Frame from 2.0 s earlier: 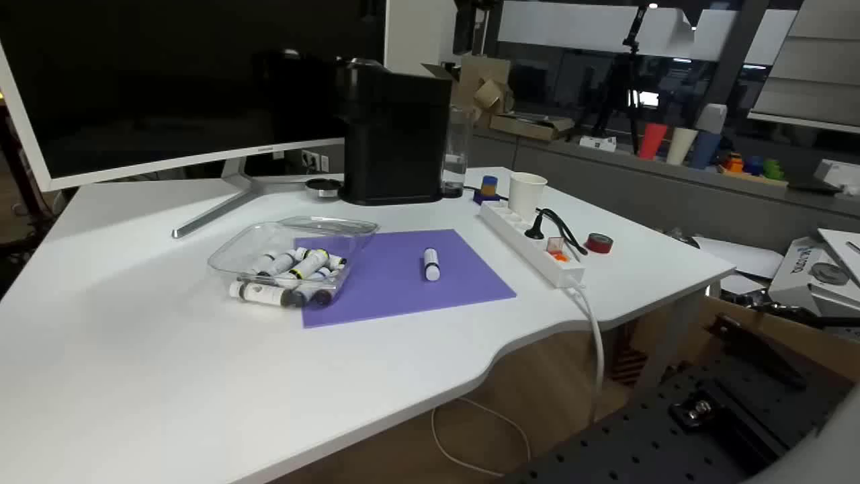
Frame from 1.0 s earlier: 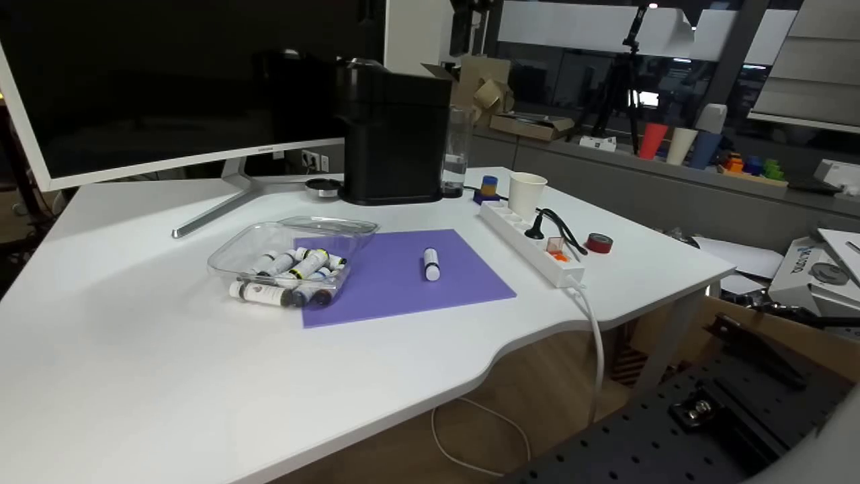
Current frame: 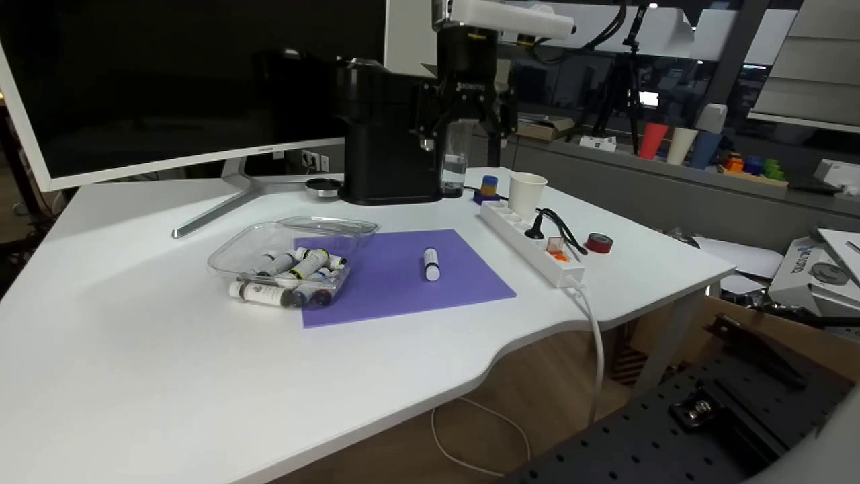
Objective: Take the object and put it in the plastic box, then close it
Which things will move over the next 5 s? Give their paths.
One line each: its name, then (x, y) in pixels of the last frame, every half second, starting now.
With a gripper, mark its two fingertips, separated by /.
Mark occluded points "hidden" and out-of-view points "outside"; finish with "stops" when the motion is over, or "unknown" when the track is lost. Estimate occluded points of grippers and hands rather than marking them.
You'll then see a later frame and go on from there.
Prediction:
small white marker bottle: (431, 263) (431, 263) (431, 263) (431, 263) (419, 253) (390, 227) (360, 201) (320, 200) (302, 226) (283, 255) (274, 265)
gripper: (490, 166)/(437, 169) (484, 183)/(432, 186) (470, 219)/(422, 221) (457, 241)/(413, 244) (441, 260)/(421, 262) (423, 247)/(410, 248) (374, 192)/(360, 192) (318, 194)/(303, 194) (299, 223)/(283, 224) (317, 235)/(282, 236) (326, 206)/(266, 188)

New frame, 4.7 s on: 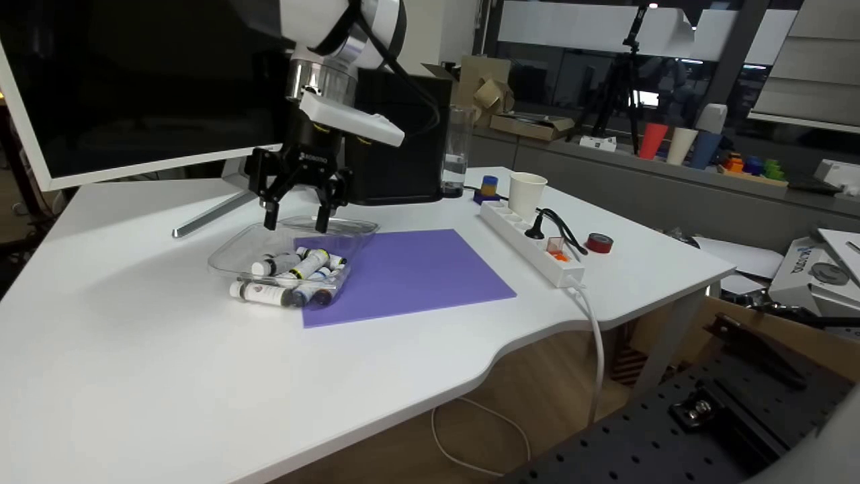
clear plastic box lid: (327, 226) (327, 226) (327, 226) (327, 226) (327, 226) (327, 226) (327, 226) (327, 225) (327, 224) (325, 218) (320, 204)
gripper: (319, 230)/(274, 228) (342, 194)/(282, 171) (406, 201)/(354, 174) (409, 225)/(362, 195) (414, 233)/(370, 208) (416, 240)/(372, 216) (406, 246)/(365, 223) (387, 240)/(349, 215) (368, 239)/(333, 211) (360, 233)/(327, 204) (354, 213)/(324, 187)

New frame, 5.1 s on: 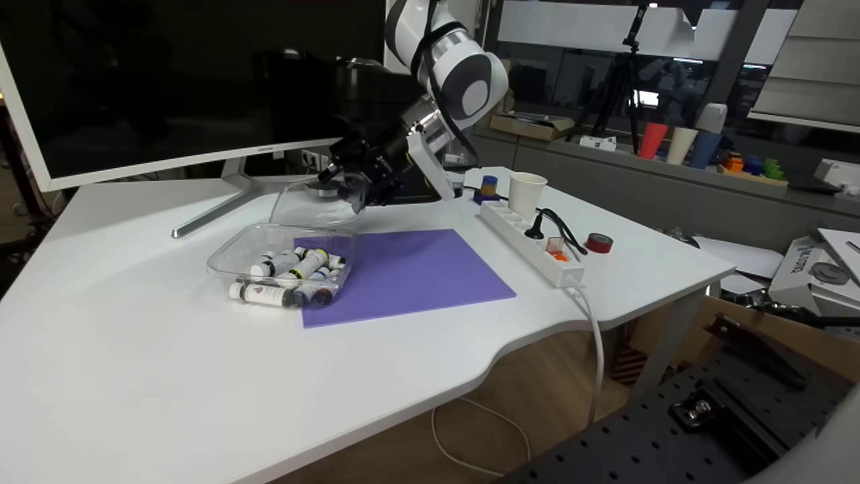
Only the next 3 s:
clear plastic box lid: (320, 202) (316, 185) (306, 181) (297, 182) (292, 193) (289, 208) (287, 237)
gripper: (354, 210)/(323, 184) (349, 190)/(324, 164) (350, 191)/(329, 169) (349, 198)/(333, 186) (350, 211)/(339, 209) (370, 222)/(367, 231) (403, 222)/(402, 237)

